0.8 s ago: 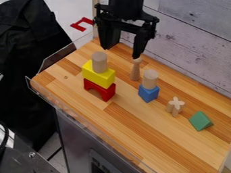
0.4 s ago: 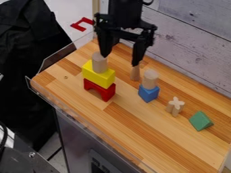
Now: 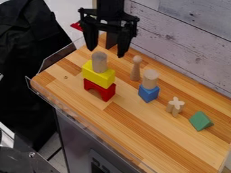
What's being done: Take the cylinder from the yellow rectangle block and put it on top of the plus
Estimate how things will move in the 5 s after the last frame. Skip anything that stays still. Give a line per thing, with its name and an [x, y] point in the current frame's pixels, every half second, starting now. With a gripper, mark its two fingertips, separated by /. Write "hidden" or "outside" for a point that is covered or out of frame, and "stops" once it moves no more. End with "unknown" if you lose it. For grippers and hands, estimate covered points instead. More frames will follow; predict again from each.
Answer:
wooden cylinder: [99, 62] [99, 62] [99, 62] [99, 62] [96, 59] [113, 40] [146, 52] [168, 68] [177, 78] [178, 87] [179, 95]
black robot gripper: [91, 51]/[120, 57] [85, 50]/[113, 57] [82, 55]/[109, 62] [86, 63]/[109, 68] [86, 64]/[105, 67] [103, 45]/[121, 49] [135, 56]/[153, 62] [155, 72]/[173, 79] [164, 81]/[181, 89] [166, 89]/[182, 98] [168, 96]/[183, 106]

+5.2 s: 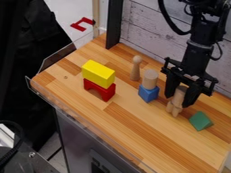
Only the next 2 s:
black robot gripper: [168, 98]/[184, 107] [163, 97]/[186, 111] [167, 85]/[193, 100] [156, 67]/[187, 84] [140, 58]/[176, 76]

